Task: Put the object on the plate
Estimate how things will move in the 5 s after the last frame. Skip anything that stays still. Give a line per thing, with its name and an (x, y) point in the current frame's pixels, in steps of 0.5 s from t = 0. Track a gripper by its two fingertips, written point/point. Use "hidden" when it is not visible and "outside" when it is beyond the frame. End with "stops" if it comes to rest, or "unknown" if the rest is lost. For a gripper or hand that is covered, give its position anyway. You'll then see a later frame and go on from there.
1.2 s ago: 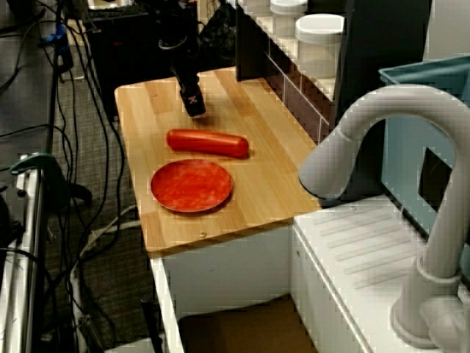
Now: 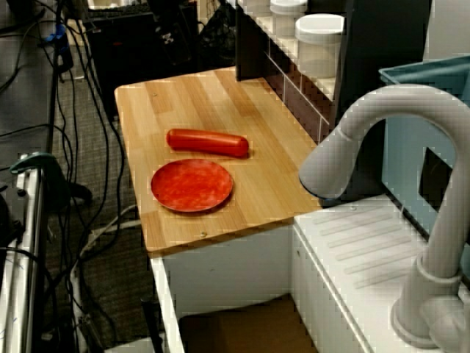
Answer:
red toy sausage: (208, 143) (208, 143) (208, 143) (208, 143) (208, 143) (200, 124) (193, 106) (184, 106) (182, 127) (190, 156) (189, 163)
black robot gripper: (181, 63)/(186, 54) (191, 90)/(198, 74) (202, 118)/(211, 95) (198, 130)/(209, 107) (200, 149)/(209, 125) (194, 134)/(203, 114) (189, 118)/(197, 102) (180, 120)/(189, 105) (177, 142)/(188, 126) (185, 171)/(196, 154) (181, 169)/(193, 150)

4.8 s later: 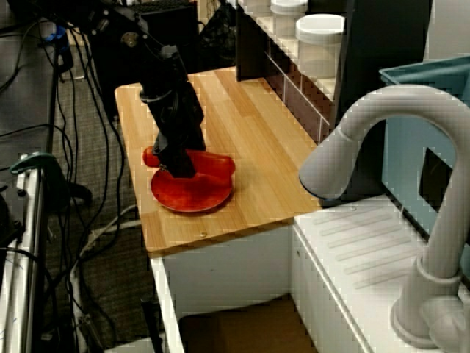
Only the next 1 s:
black robot gripper: (184, 176)/(196, 158) (175, 157)/(189, 137) (166, 138)/(181, 115)

